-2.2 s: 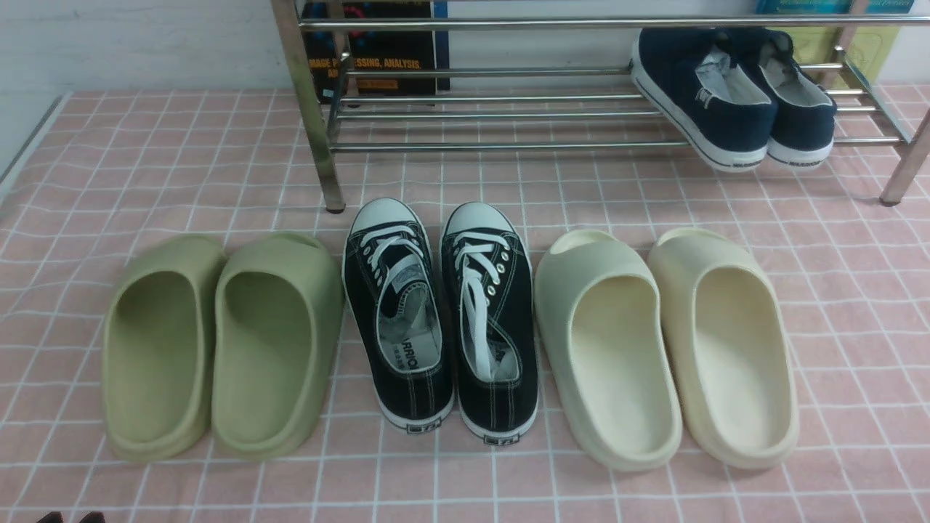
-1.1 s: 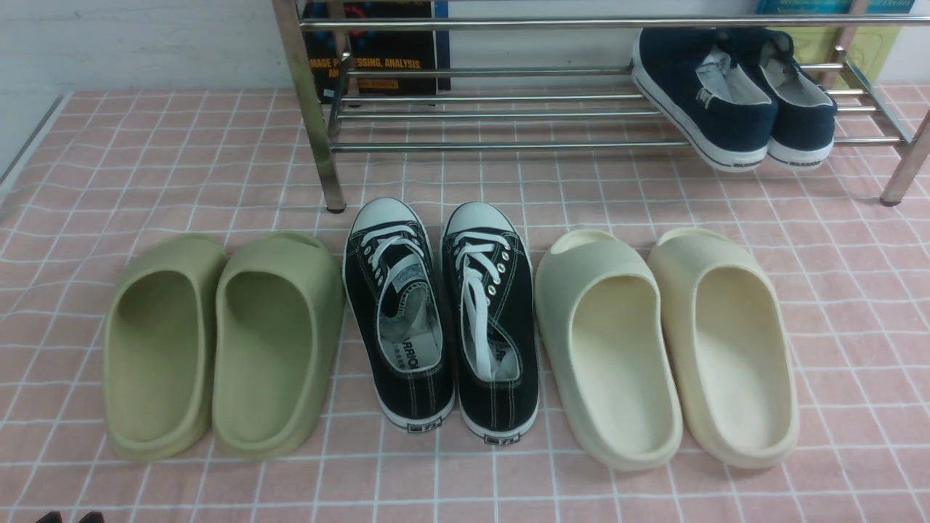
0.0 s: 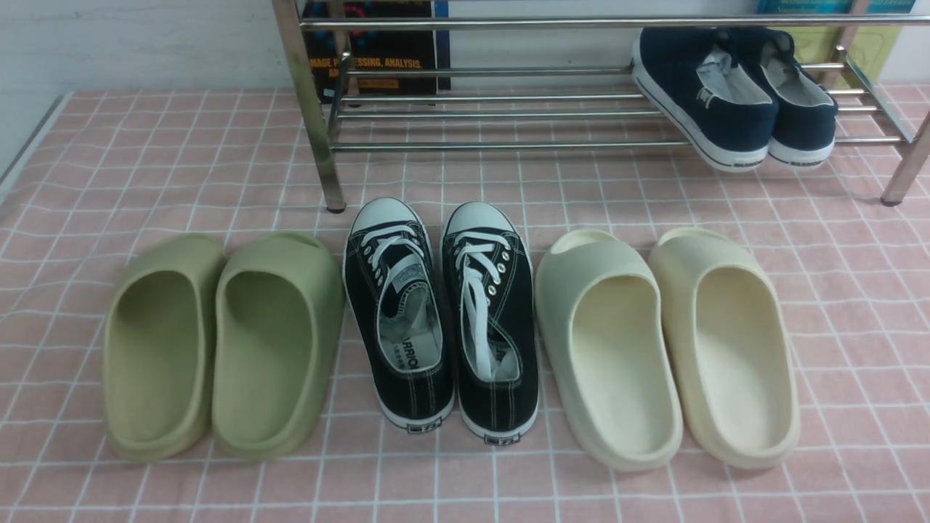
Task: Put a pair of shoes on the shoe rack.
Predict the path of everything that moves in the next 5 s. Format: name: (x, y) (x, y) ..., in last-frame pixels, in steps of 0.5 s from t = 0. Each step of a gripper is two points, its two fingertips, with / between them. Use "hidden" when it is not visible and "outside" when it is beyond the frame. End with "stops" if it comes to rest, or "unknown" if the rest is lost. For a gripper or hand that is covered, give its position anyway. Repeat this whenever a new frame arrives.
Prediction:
black canvas sneaker: (398, 315) (398, 315) (398, 315) (398, 315) (398, 314) (384, 281) (394, 194) (438, 123) (450, 100) (442, 103) (440, 113)
robot's left gripper: outside outside (185, 233)/(185, 233) (379, 273)/(406, 279) (387, 324)/(426, 329) (383, 297)/(386, 297) (392, 151)/(394, 151) (446, 78)/(449, 78) (446, 71)/(449, 71) (435, 87)/(464, 83) (467, 161)/(475, 162)

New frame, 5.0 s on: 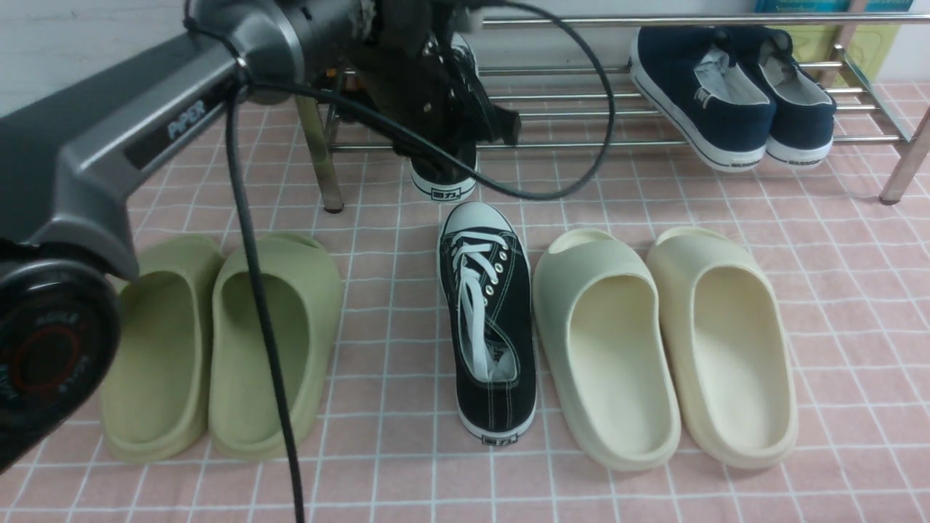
black canvas sneaker: (440, 113) (439, 105) (439, 105) (439, 105) (439, 105) (439, 105) (441, 104) (449, 100) stops
black canvas sneaker: (490, 323) (490, 323) (490, 323) (490, 323) (490, 323) (490, 318) (501, 229) (520, 219) (568, 145) (538, 121) (526, 128)
robot's left gripper: (467, 161)/(475, 162) (486, 176)/(486, 176) (484, 118)/(485, 118) (448, 181)/(449, 182) (468, 286)/(512, 292) (494, 312)/(500, 313) (537, 187)/(542, 187) (538, 201)/(543, 201) (578, 110)/(584, 110) (553, 101)/(557, 101) (538, 116)/(542, 115)

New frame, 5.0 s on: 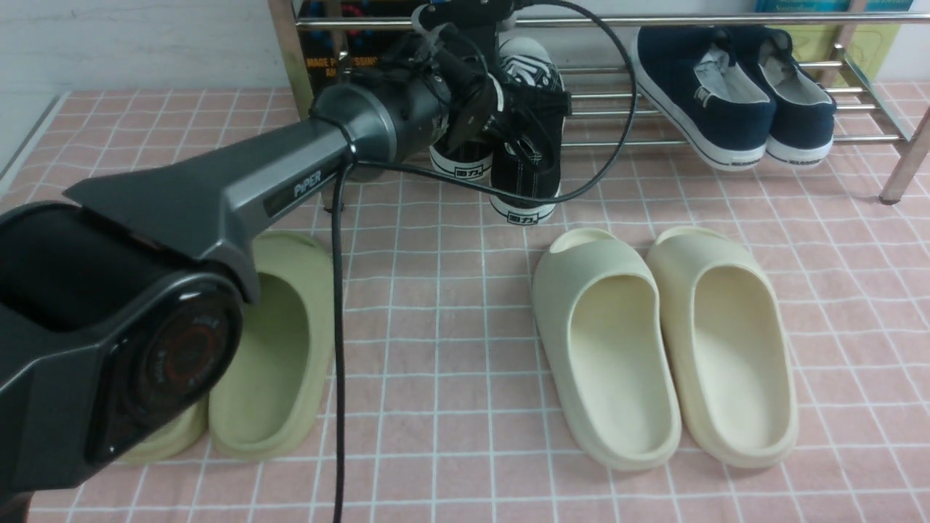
black canvas sneaker: (526, 128) (536, 99) (540, 113) (542, 114) (544, 116) (543, 116) (534, 111) (530, 109) stops
robot's left gripper: (538, 116)/(542, 115) (555, 88)/(559, 88) (551, 95)/(571, 93) (527, 36)/(563, 34) (631, 241)/(631, 241) (599, 178)/(599, 178) (597, 161)/(598, 161) (582, 184)/(584, 185) (588, 195)/(590, 196) (591, 154)/(593, 155) (563, 209)/(565, 210)

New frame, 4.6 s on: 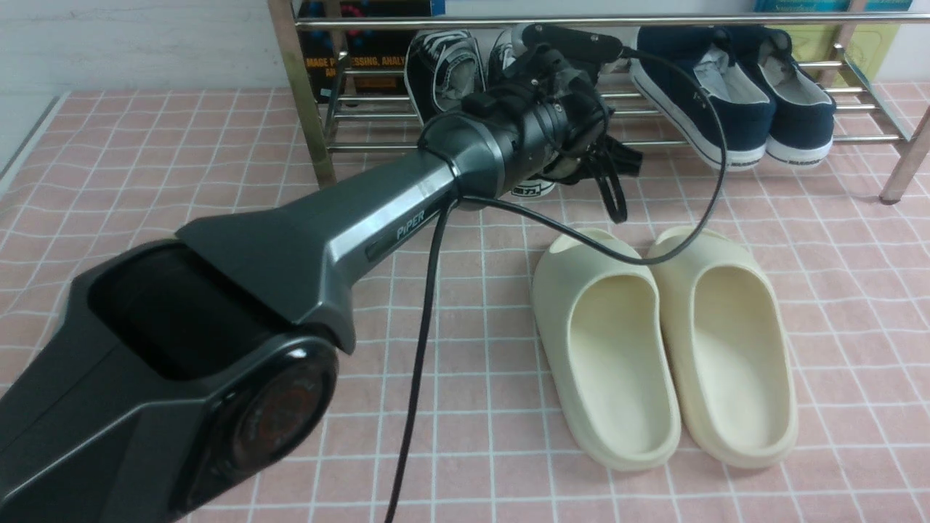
robot's left gripper: (589, 162)/(591, 163) (563, 224)/(565, 225) (566, 192)/(568, 192) (558, 194)/(561, 195) outside outside (245, 386)/(246, 387) (174, 471)/(177, 472) (102, 462)/(106, 463) (105, 479)/(108, 479) outside

